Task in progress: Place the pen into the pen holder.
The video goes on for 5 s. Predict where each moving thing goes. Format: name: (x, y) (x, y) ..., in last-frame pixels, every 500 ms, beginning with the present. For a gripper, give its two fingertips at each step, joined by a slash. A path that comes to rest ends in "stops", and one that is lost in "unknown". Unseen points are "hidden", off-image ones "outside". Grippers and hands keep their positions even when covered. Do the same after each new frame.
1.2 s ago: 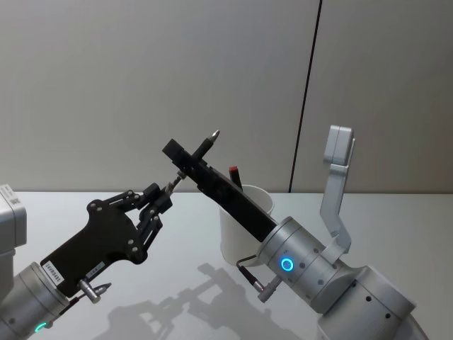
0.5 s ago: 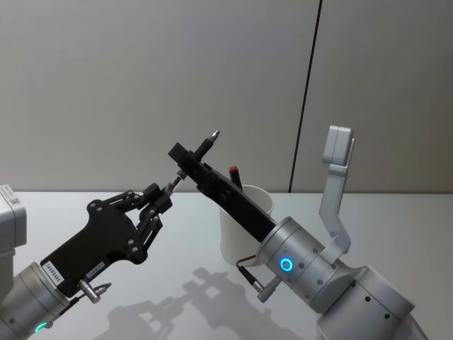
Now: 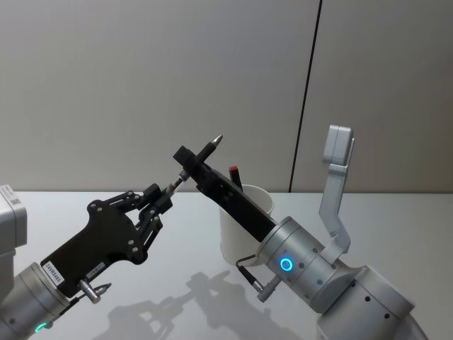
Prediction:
black pen with silver tip: (182, 178) (182, 178) (186, 179) (192, 177) (227, 161) (241, 155) (255, 149) (268, 142) (258, 164) (247, 186) (237, 208)
robot's left gripper: (158, 186)/(166, 193) (158, 186)/(166, 193) (153, 178)/(174, 197) (144, 171)/(183, 207) stops
robot's right gripper: (183, 149)/(187, 151) (183, 149)/(187, 151) (183, 150)/(188, 152) (190, 147)/(195, 149) (223, 131)/(229, 132) (266, 105)/(273, 105) (278, 98)/(286, 96) (259, 115)/(268, 112) (241, 125)/(249, 121) (232, 140)/(240, 137) (230, 154)/(241, 149)

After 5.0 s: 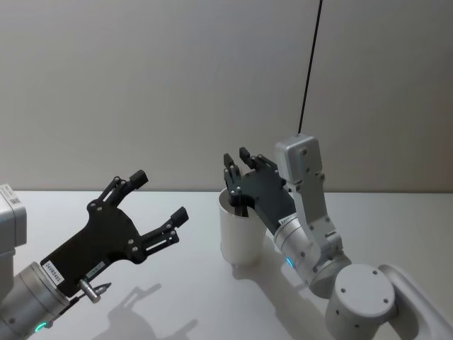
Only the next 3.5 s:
robot's left gripper: (144, 171)/(183, 207) (144, 171)/(183, 207) (144, 171)/(183, 207) (143, 172)/(183, 208) (136, 184)/(179, 214) (123, 194)/(168, 220) (105, 202)/(152, 225) (102, 203)/(149, 226)
robot's right gripper: (230, 154)/(241, 149) (219, 161)/(250, 149) (234, 151)/(282, 134) (255, 157)/(303, 141) (273, 203)/(319, 188) (284, 233)/(330, 218) stops

